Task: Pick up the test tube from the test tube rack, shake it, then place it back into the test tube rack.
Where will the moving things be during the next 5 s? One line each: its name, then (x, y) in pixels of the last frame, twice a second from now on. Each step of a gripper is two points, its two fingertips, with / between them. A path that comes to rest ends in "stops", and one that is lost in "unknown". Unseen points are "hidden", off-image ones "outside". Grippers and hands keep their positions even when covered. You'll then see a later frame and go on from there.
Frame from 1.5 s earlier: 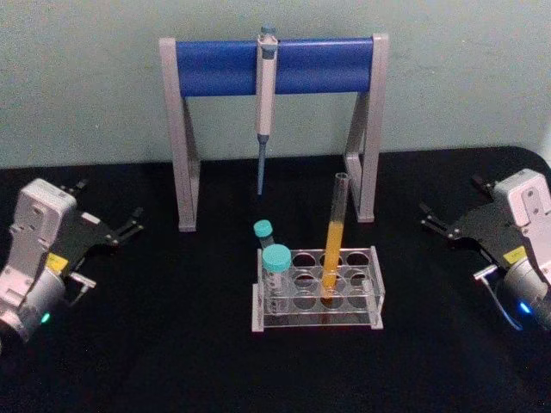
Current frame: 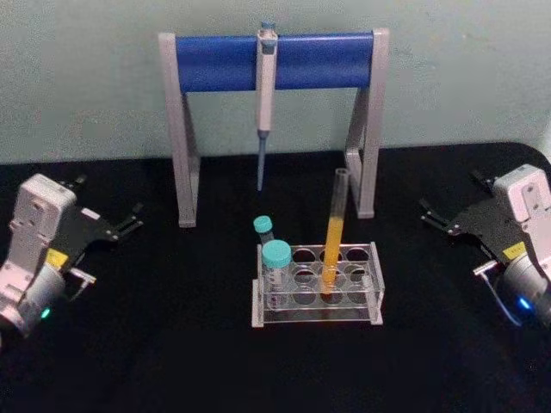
robot's right gripper: (428, 210)/(477, 183) (428, 210)/(477, 183) (428, 210)/(477, 183) (428, 211)/(476, 183) (412, 222)/(460, 195) (383, 246)/(427, 221) (347, 252)/(388, 228) (323, 237)/(361, 218) (310, 234)/(348, 217) (310, 234)/(348, 217) (317, 230)/(342, 219)

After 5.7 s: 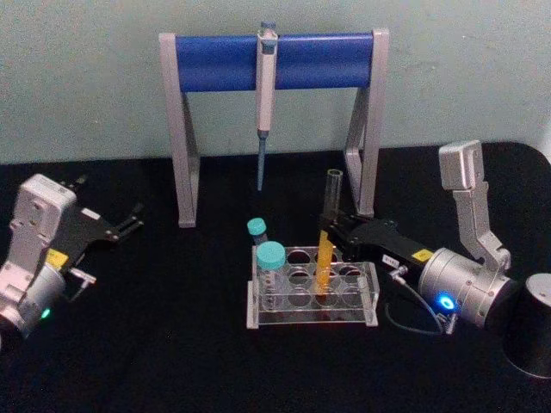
glass test tube with orange liquid: (327, 236) (329, 231) (331, 225) (331, 203) (331, 180) (348, 186) (369, 196) (322, 214) (323, 184) (343, 170) (365, 186)
robot's right gripper: (327, 227)/(336, 223) (327, 227)/(336, 223) (330, 220)/(339, 214) (328, 205)/(337, 197) (330, 175)/(340, 168) (337, 169)/(347, 162) (367, 193)/(378, 185) (319, 214)/(328, 205) (320, 178)/(330, 170) (340, 168)/(350, 161) (369, 185)/(380, 178)

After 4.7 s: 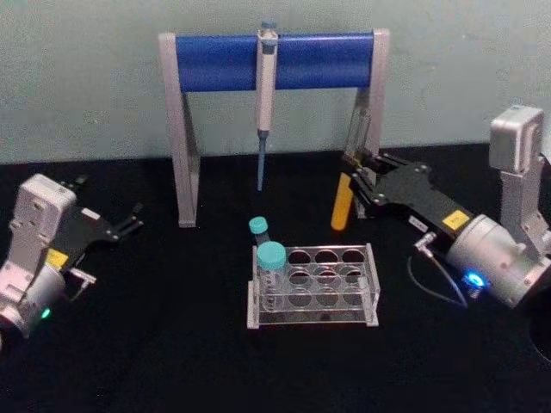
glass test tube with orange liquid: (351, 169) (361, 196) (323, 206) (320, 181) (342, 177) (348, 185) (333, 209) (332, 193) (335, 167) (341, 166) (341, 166)
robot's right gripper: (351, 169)/(362, 162) (365, 201)/(376, 193) (315, 205)/(325, 196) (322, 175)/(332, 168) (341, 170)/(352, 163) (364, 176)/(375, 169) (341, 206)/(351, 197) (308, 187)/(318, 179) (335, 166)/(345, 159) (340, 165)/(350, 158) (340, 166)/(350, 159)

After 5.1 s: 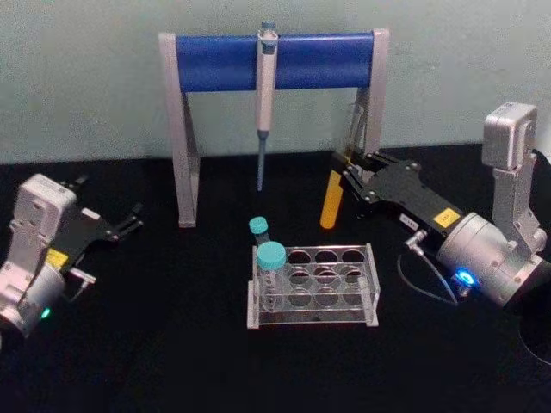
glass test tube with orange liquid: (341, 166) (341, 166) (341, 169) (342, 197) (341, 212) (339, 212) (335, 219) (335, 226) (333, 232) (332, 239) (330, 241)
robot's right gripper: (340, 166)/(350, 159) (340, 165)/(350, 158) (340, 168)/(351, 160) (340, 196)/(350, 188) (339, 207)/(349, 199) (338, 207)/(348, 199) (333, 214)/(343, 206) (333, 224)/(343, 216) (332, 231)/(342, 223) (330, 236)/(340, 229) (330, 239)/(339, 232)

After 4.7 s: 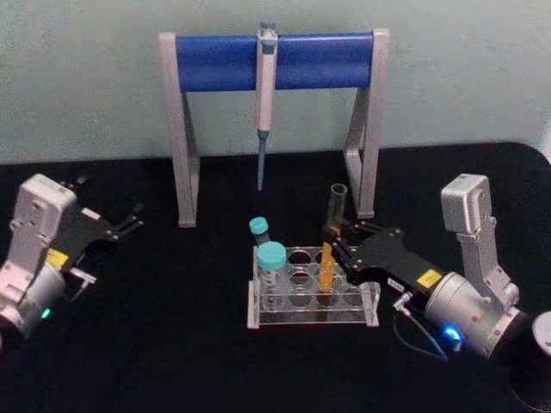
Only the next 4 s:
robot's right gripper: (330, 238)/(340, 231) (330, 239)/(339, 232) (326, 241)/(342, 230) (316, 248)/(350, 223) (320, 250)/(361, 220) (396, 234)/(446, 214) (404, 264)/(454, 247) (393, 277)/(441, 259) (393, 276)/(441, 258)

